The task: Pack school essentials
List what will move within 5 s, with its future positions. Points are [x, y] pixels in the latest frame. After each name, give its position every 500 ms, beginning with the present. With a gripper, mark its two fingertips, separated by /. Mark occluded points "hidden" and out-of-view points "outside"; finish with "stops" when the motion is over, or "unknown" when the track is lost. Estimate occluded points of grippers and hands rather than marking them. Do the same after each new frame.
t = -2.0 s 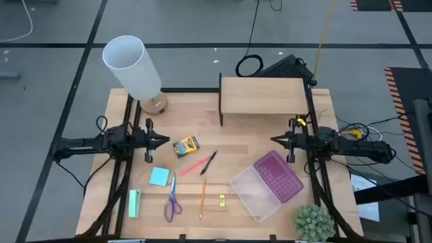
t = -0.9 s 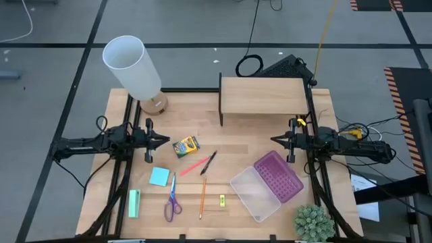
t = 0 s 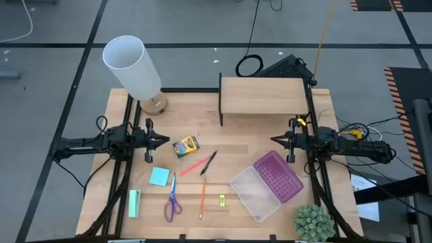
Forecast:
robot's left gripper: [170, 139]/[170, 140] [170, 139]/[170, 140] [170, 139]/[170, 140] [170, 139]/[170, 140] [170, 139]/[170, 140] [170, 139]/[170, 140] [170, 139]/[170, 140] [167, 135]/[167, 137] [160, 127]/[160, 128] [164, 121]/[164, 121] [184, 138]/[184, 138]

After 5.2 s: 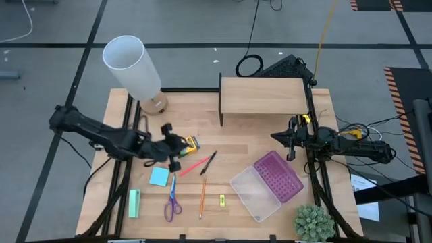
pink pen: [195, 166] [195, 166] [195, 166] [195, 166] [195, 166] [196, 167] [197, 167] [197, 167] [197, 167] [194, 163] [198, 152]
robot's left gripper: [189, 146]/[189, 146] [194, 160]/[195, 167] [192, 163]/[194, 170] [191, 163]/[194, 169] [192, 164]/[194, 170] [192, 167]/[192, 169] [192, 167]/[192, 168] [191, 166]/[192, 169] [192, 168]/[192, 168] [193, 162]/[193, 163] [198, 152]/[198, 153]

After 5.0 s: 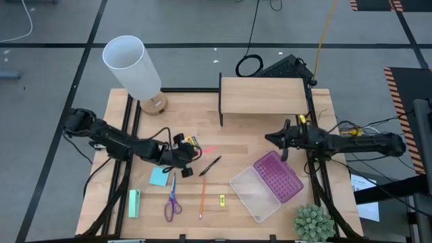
pink pen: [198, 152] [206, 148] [210, 151] [212, 154] [215, 157] [216, 158] [216, 158] [217, 159] [217, 159] [218, 158] [228, 160]
robot's left gripper: [198, 152]/[198, 153] [207, 146]/[207, 147] [208, 154]/[208, 155] [209, 156]/[209, 157] [210, 157]/[210, 159] [211, 158]/[211, 159] [211, 158]/[211, 159] [212, 158]/[212, 159] [212, 158]/[212, 159] [212, 158]/[212, 161] [216, 153]/[216, 163]
robot's right gripper: [265, 137]/[265, 135] [243, 151]/[244, 142] [227, 160]/[229, 150] [226, 159]/[227, 151] [225, 159]/[225, 155] [225, 158]/[226, 157] [225, 158]/[226, 157] [226, 161]/[226, 154] [226, 159]/[226, 157] [226, 158]/[226, 158] [237, 161]/[238, 161]

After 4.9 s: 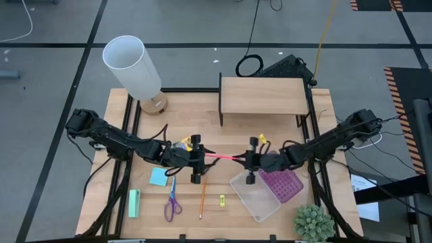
pink pen: [223, 157] [245, 171] [249, 178] [254, 185] [255, 190] [251, 193] [247, 196] stops
robot's left gripper: [216, 153]/[216, 163] [215, 152]/[216, 163] [216, 151]/[216, 162] [216, 151]/[216, 162] [216, 151]/[216, 162] [216, 151]/[216, 162] [216, 151]/[216, 162] [216, 151]/[216, 162] [212, 153]/[213, 163] [210, 158]/[212, 168] [208, 160]/[212, 171]
robot's right gripper: [233, 159]/[233, 158] [255, 174]/[255, 173] [264, 190]/[264, 190] [263, 190]/[263, 190] [261, 191]/[262, 190] [260, 192]/[261, 190] [260, 196]/[262, 191] [257, 190]/[258, 184] [254, 169]/[255, 163] stops

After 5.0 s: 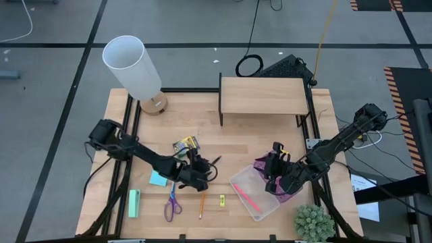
black pen: [211, 166] [211, 166] [212, 168] [212, 168] [214, 166] [216, 165] [218, 163] [219, 165] [221, 167] stops
robot's left gripper: [208, 160]/[212, 171] [209, 163]/[212, 170] [210, 167]/[211, 169] [210, 166]/[210, 168] [209, 165]/[210, 167] [212, 165]/[213, 167] [216, 162]/[216, 164] [216, 163]/[216, 165] [218, 165]/[218, 167] [218, 165]/[218, 167] [218, 161]/[218, 168]
robot's right gripper: [254, 167]/[255, 160] [254, 166]/[255, 160] [254, 166]/[255, 160] [254, 166]/[255, 160] [254, 166]/[255, 160] [244, 170]/[245, 162] [236, 173]/[237, 162] [230, 169]/[232, 158] [229, 168]/[230, 161] [229, 167]/[229, 165] [231, 169]/[231, 167]

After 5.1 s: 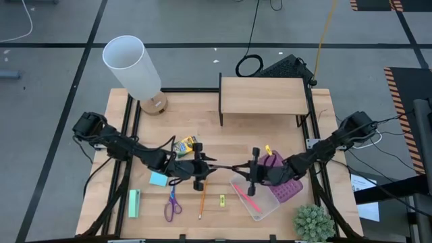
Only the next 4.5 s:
black pen: [223, 167] [238, 175] [254, 183] [262, 184] [260, 178] [258, 180] [251, 191] stops
robot's left gripper: [217, 159]/[217, 168] [210, 157]/[211, 166] [210, 157]/[211, 166] [210, 157]/[211, 166] [210, 157]/[211, 166] [210, 157]/[211, 166] [210, 157]/[211, 166] [210, 159]/[211, 169] [207, 176]/[207, 185] [202, 195]/[203, 205]
robot's right gripper: [233, 169]/[233, 167] [246, 177]/[247, 175] [260, 185]/[261, 184] [266, 185]/[266, 184] [264, 178]/[264, 177] [264, 180]/[265, 178] [264, 185]/[266, 181] [259, 183]/[260, 179] [255, 175]/[256, 170] [254, 171]/[255, 167]

